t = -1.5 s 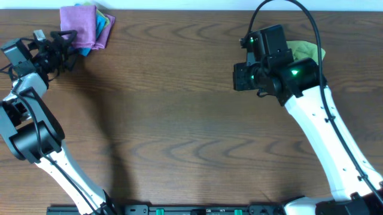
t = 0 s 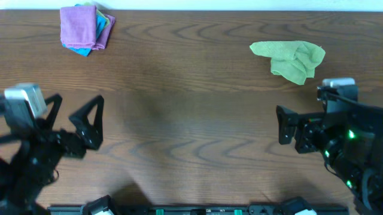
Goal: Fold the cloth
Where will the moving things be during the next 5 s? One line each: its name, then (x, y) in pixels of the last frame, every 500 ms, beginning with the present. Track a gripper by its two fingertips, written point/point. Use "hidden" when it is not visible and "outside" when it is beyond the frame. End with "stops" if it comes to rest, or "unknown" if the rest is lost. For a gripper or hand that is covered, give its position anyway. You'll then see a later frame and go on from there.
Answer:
robot's left gripper: (62, 95)/(101, 97) (64, 105)/(104, 106) (61, 106)/(101, 105) (63, 112)/(104, 112) (74, 130)/(111, 129) (80, 131)/(111, 127) (87, 134)/(116, 128) (86, 135)/(114, 129) (100, 119)/(128, 125) (104, 123)/(130, 127) (105, 126)/(131, 129)
robot's right gripper: (278, 108)/(321, 105) (278, 108)/(321, 105) (278, 108)/(321, 105) (283, 114)/(326, 113) (294, 137)/(327, 149) (273, 130)/(302, 141) (274, 130)/(305, 141) (276, 135)/(307, 146) (288, 128)/(315, 145) (299, 131)/(326, 151) (292, 139)/(319, 158)

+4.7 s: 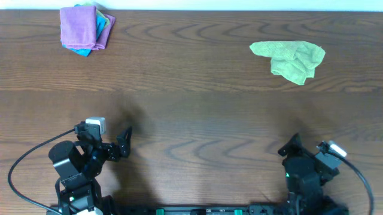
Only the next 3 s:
robot's right gripper: (297, 135)/(324, 155) (292, 139)/(319, 158) (281, 138)/(307, 154) (278, 140)/(304, 156) stops

